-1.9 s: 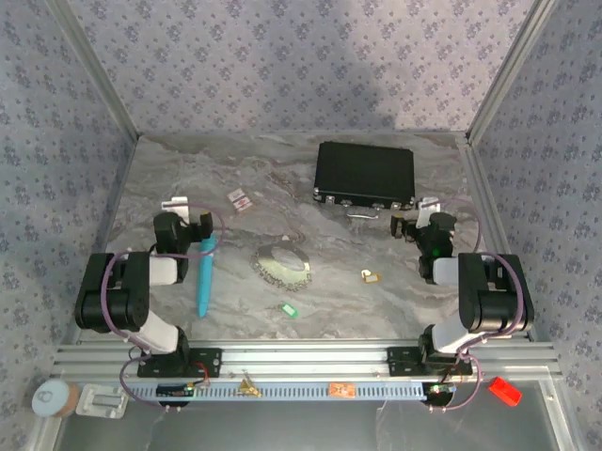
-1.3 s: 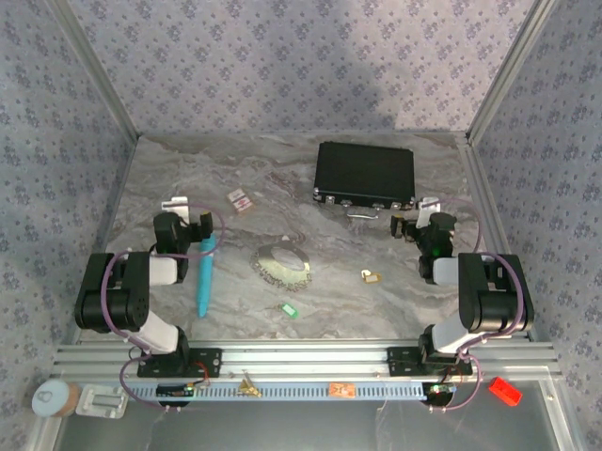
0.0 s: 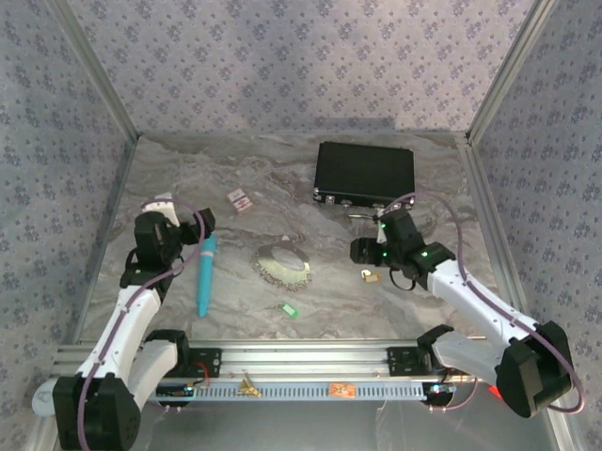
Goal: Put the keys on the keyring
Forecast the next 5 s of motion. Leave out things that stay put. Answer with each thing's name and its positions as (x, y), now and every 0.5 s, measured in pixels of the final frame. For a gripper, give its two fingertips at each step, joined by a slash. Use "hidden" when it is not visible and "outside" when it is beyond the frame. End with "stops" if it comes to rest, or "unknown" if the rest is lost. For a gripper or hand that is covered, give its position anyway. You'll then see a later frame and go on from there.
metal keyring plate with small rings: (282, 265) (282, 265) (282, 265) (282, 265) (281, 264) (282, 259) (296, 252) (289, 264) stops
robot's left gripper: (175, 218)/(206, 211) (211, 236)/(240, 230) (215, 237)/(243, 231) (210, 235)/(239, 227) (207, 234)/(236, 227) (219, 219)/(245, 222) (265, 230)/(273, 242) (283, 243)/(287, 254) (286, 249)/(288, 257) (285, 254)/(285, 254) (286, 258)/(286, 258)
robot's right gripper: (355, 249)/(376, 250) (317, 275)/(329, 268) (306, 276)/(314, 271) (308, 276)/(313, 273) (309, 275)/(310, 274) (303, 260)/(304, 260) (301, 238)/(301, 238) (289, 247)/(289, 247) (286, 252)/(286, 252) (289, 252)/(292, 241) (299, 264)/(301, 252)

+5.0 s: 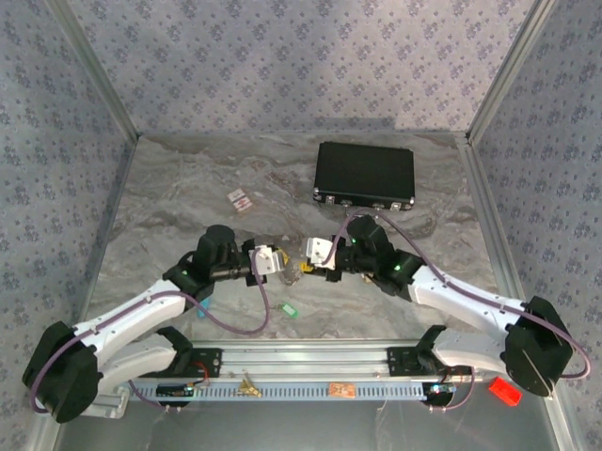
metal keyring plate with small rings: (292, 266) (289, 268) (289, 268) (288, 269) (288, 270) (288, 270) (289, 270) (288, 269) (292, 241) (284, 242) (290, 255)
robot's left gripper: (286, 258)/(286, 258) (286, 258)/(286, 258) (286, 259)/(286, 259) (280, 254)/(282, 266) (283, 260)/(285, 267) (285, 261)/(286, 268) (285, 263)/(286, 263) (283, 256)/(283, 256) (281, 218)/(281, 218) (284, 222)/(284, 222) (294, 236)/(294, 236)
robot's right gripper: (299, 264)/(300, 252) (294, 265)/(294, 256) (289, 259)/(289, 258) (289, 259)/(289, 259) (288, 263)/(288, 262) (288, 264)/(288, 263) (287, 264)/(287, 263) (298, 257)/(300, 243) (283, 271)/(285, 261) (286, 258)/(289, 249) (289, 249)/(293, 240)

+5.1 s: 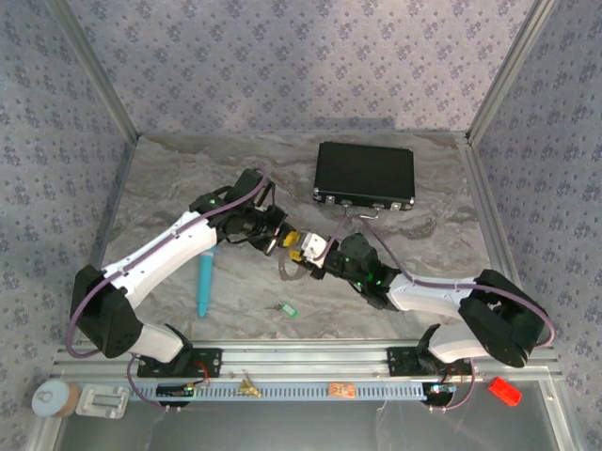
metal keyring plate with small rings: (293, 258) (295, 260) (286, 259) (289, 264) (291, 265) (293, 266) (296, 270) (296, 275) (297, 276) (299, 279) (299, 281)
robot's left gripper: (294, 239)/(294, 239) (297, 244)/(297, 244) (297, 245)/(297, 245) (294, 249)/(298, 238) (243, 212)/(257, 199) (271, 237)/(279, 254) (287, 248)/(289, 261) (292, 256)/(292, 260) (293, 260)/(293, 260) (296, 265)/(296, 265) (296, 261)/(296, 266)
robot's right gripper: (290, 250)/(294, 242) (296, 249)/(300, 241) (295, 246)/(298, 242) (296, 246)/(296, 246) (297, 247)/(297, 246) (300, 247)/(300, 247) (300, 256)/(300, 255) (297, 259)/(297, 259) (296, 262)/(297, 255) (299, 266)/(300, 259) (298, 264)/(298, 263)

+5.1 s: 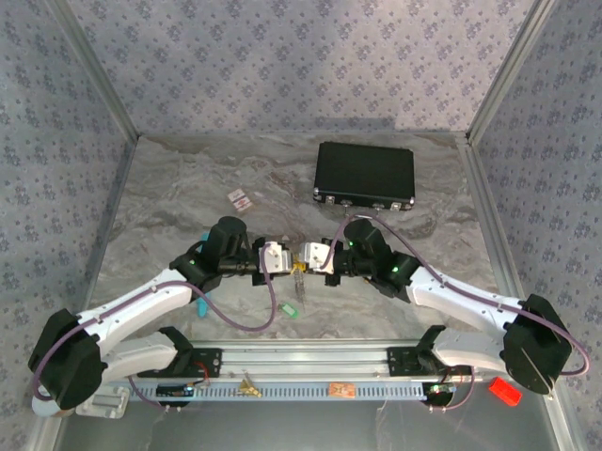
key with yellow tag: (371, 276) (371, 276) (371, 276) (371, 276) (371, 276) hidden hidden hidden (341, 260) (336, 261) (326, 262)
robot's left gripper: (296, 260)/(296, 265) (295, 262)/(295, 262) (292, 256)/(292, 256) (288, 253)/(288, 253) (288, 253)/(288, 253) (288, 253)/(288, 253) (288, 252)/(288, 252) (288, 253)/(288, 253) (288, 253)/(288, 253) (287, 248)/(287, 248) (294, 257)/(294, 257)
robot's right gripper: (298, 264)/(298, 263) (304, 266)/(306, 255) (351, 231)/(361, 228) (363, 266)/(374, 266) (363, 276)/(371, 276) (364, 278)/(369, 278) (364, 279)/(368, 279) (364, 278)/(366, 278) (360, 270)/(361, 270) (332, 257)/(332, 257) (312, 264)/(313, 264)

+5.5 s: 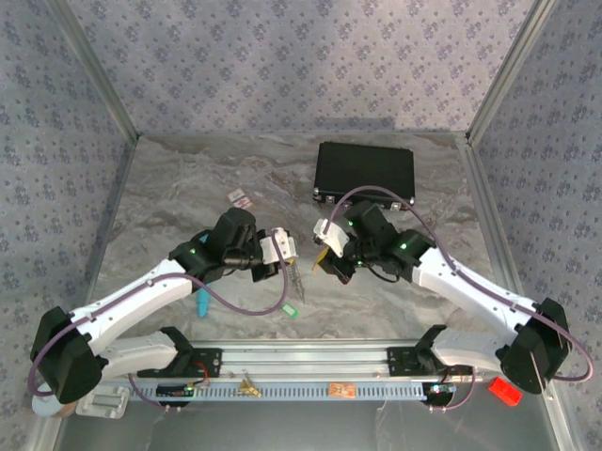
key with yellow tag: (317, 263) hidden (348, 291) (346, 287) (346, 287) (346, 287) (346, 288) (345, 289) (342, 292) (342, 292) hidden
robot's right gripper: (318, 263)/(318, 263) (350, 289)/(350, 289) (344, 283)/(345, 283) (339, 279)/(343, 278) (336, 275)/(345, 272) (337, 279)/(344, 276) (336, 278)/(342, 276) stops

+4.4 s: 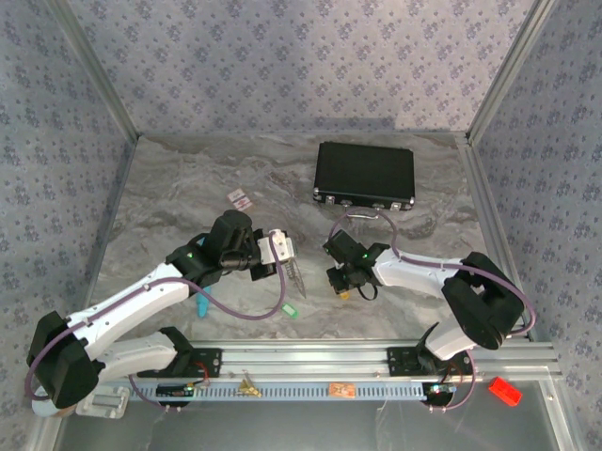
key with yellow tag: (342, 292) (342, 292) hidden hidden (306, 270) (303, 267) (303, 262) (302, 257) (308, 256) (315, 256) (307, 269)
robot's right gripper: (337, 281)/(340, 280) (339, 280)/(339, 280) (322, 271)/(322, 270) (308, 269)/(308, 268) (302, 265)/(302, 265) (299, 260)/(299, 259) (299, 255)/(299, 255) (299, 251)/(299, 251) (300, 252)/(300, 252) (314, 252)/(314, 252) (309, 258)/(309, 257)

